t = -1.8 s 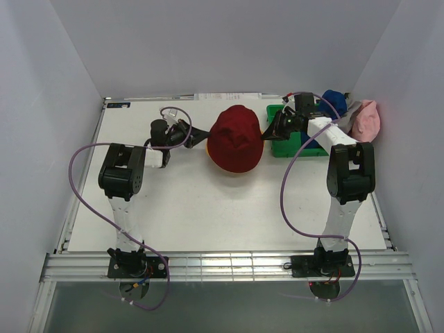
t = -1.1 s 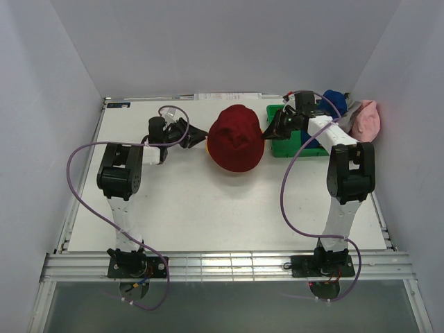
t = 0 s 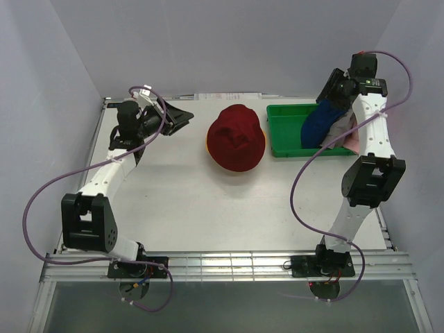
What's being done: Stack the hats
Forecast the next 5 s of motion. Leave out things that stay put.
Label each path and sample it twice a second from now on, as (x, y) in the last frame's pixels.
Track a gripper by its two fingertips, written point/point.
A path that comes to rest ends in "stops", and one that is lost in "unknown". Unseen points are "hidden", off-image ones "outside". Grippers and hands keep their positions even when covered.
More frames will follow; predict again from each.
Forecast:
blue bucket hat: (323, 119) (323, 119) (322, 120) (320, 120) (318, 121) (318, 113) (315, 75) (298, 87) (275, 100) (265, 104) (264, 103)
robot's left gripper: (188, 121)/(192, 114) (184, 128)/(190, 123) (185, 137)/(190, 132) (185, 139)/(191, 133) (185, 141)/(191, 136) (185, 138)/(190, 132) (187, 123)/(191, 118) (212, 97)/(216, 93) (233, 99)/(236, 95) (236, 99)/(238, 94) (237, 97)/(239, 91)
robot's right gripper: (318, 99)/(330, 106) (320, 114)/(331, 119) (321, 124)/(332, 129) (321, 124)/(332, 129) (323, 120)/(328, 123) (324, 104)/(324, 104) (324, 61)/(324, 61) (299, 68)/(299, 68) (273, 76)/(273, 76) (264, 77)/(264, 77) (264, 77)/(264, 77)

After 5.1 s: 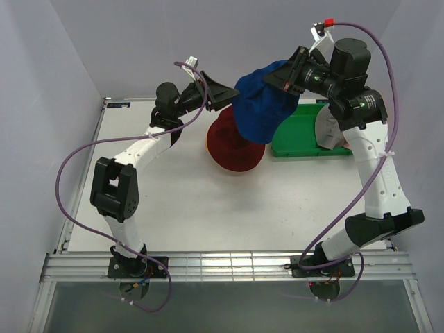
blue bucket hat: (264, 103) (261, 105) (249, 115) (242, 122) (238, 127) (237, 130) stops
robot's left gripper: (238, 97)/(239, 92) (237, 95)/(237, 95) (228, 106)/(228, 106) (221, 115)/(221, 115) (213, 120)/(213, 120) (210, 125)/(210, 125) (210, 128)/(210, 128) stops
robot's right gripper: (263, 77)/(263, 77) (260, 83)/(260, 83) (245, 96)/(245, 96) (241, 100)/(241, 100) (236, 105)/(236, 105) (234, 106)/(236, 106) (230, 104)/(238, 104) (254, 103)/(261, 105) (264, 132)/(270, 136) (263, 138)/(270, 146) (262, 142)/(266, 150)

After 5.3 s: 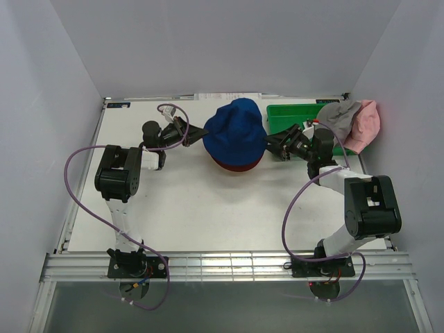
dark red bucket hat: (236, 139) (236, 139) (236, 139) (236, 139) (236, 138) (237, 136) (237, 132) (236, 130) (236, 129) (235, 128) (232, 128)
robot's left gripper: (208, 131)/(208, 131) (207, 132)/(207, 132) (208, 133)/(208, 133) (207, 133)/(207, 133) (207, 137)/(207, 137) (207, 135)/(207, 135) (205, 133)/(206, 129) (205, 120)/(206, 117) (200, 121)/(201, 116) (200, 101)/(202, 97) (208, 111)/(211, 107)
robot's right gripper: (264, 137)/(265, 145) (264, 136)/(265, 143) (264, 138)/(264, 142) (263, 142)/(263, 142) (265, 143)/(265, 143) (267, 140)/(267, 140) (266, 136)/(266, 136) (262, 128)/(262, 128) (263, 129)/(263, 129) (261, 126)/(261, 126) (256, 126)/(256, 126)

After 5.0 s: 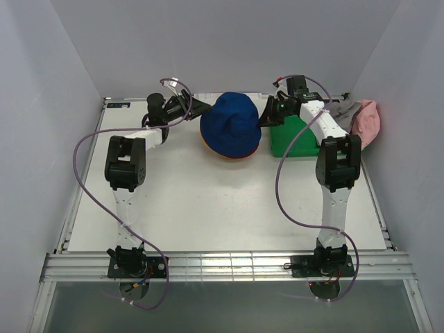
blue bucket hat: (231, 126) (232, 129) (231, 129) (232, 128) (232, 128) (232, 128) (231, 129) (231, 130) (230, 133) stops
dark red bucket hat: (232, 128) (232, 131) (232, 131) (232, 130) (232, 130) (232, 130) (232, 131) (231, 132) (230, 135) stops
robot's left gripper: (208, 110)/(211, 106) (212, 128)/(212, 128) (198, 121)/(201, 118) (194, 119)/(196, 115) (198, 120)/(200, 116) (204, 123)/(206, 118) (205, 119)/(205, 119) (205, 126)/(205, 126) (205, 131)/(205, 131) (205, 137)/(205, 137) (202, 143)/(205, 137)
robot's right gripper: (256, 126)/(256, 126) (254, 131)/(254, 131) (256, 131)/(256, 131) (256, 129)/(256, 129) (256, 128)/(256, 128) (256, 129)/(256, 129) (256, 129)/(256, 129) (254, 131)/(254, 131) (253, 134)/(253, 134) (254, 135)/(254, 135) (256, 128)/(259, 129)

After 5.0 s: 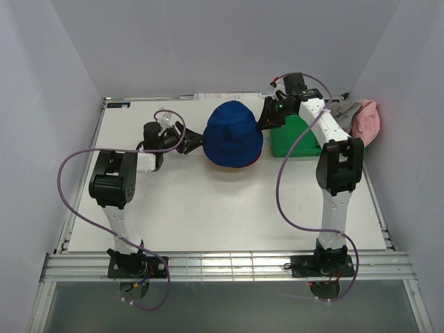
grey bucket hat: (336, 123) (336, 123) (336, 123) (336, 123) (336, 123) (332, 122) (327, 87) (292, 72) (256, 76) (250, 82) (250, 93)
robot's left gripper: (202, 143)/(205, 137) (196, 133)/(199, 127) (192, 127)/(196, 120) (193, 130)/(197, 125) (194, 138)/(198, 134) (193, 140)/(197, 135) (194, 126)/(197, 121) (212, 106)/(214, 98) (223, 97)/(224, 86) (227, 92)/(225, 84) (230, 89)/(230, 89)
robot's right gripper: (256, 128)/(259, 129) (257, 128)/(268, 131) (293, 111)/(306, 116) (334, 111)/(347, 119) (341, 113)/(355, 121) (337, 122)/(337, 122) (334, 80)/(334, 80) (302, 61)/(302, 61) (266, 67)/(266, 67) (258, 71)/(258, 71) (263, 87)/(263, 87)

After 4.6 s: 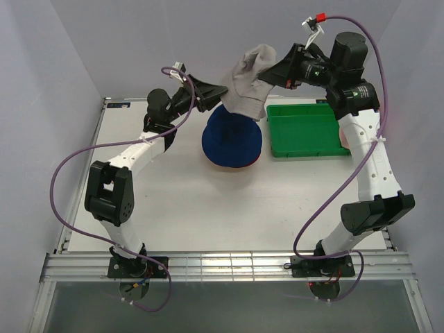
grey bucket hat: (248, 83) (251, 96) (241, 105) (234, 110) (232, 117) (231, 123) (230, 127) stops
robot's left gripper: (227, 91)/(227, 87) (231, 92)/(231, 92) (223, 100)/(223, 100) (211, 103)/(211, 103) (208, 111)/(208, 111) (204, 117)/(204, 117) (203, 121)/(203, 121) (202, 124)/(202, 124) (201, 127)/(201, 127) (201, 130)/(201, 130) (201, 131)/(201, 131)
robot's right gripper: (259, 75)/(259, 75) (263, 91)/(263, 91) (252, 100)/(252, 100) (247, 105)/(248, 105) (243, 107)/(246, 106) (241, 107)/(250, 106) (252, 118)/(263, 118) (266, 129)/(274, 134) (263, 128)/(270, 135) (262, 127)/(269, 136) (261, 131)/(267, 141)

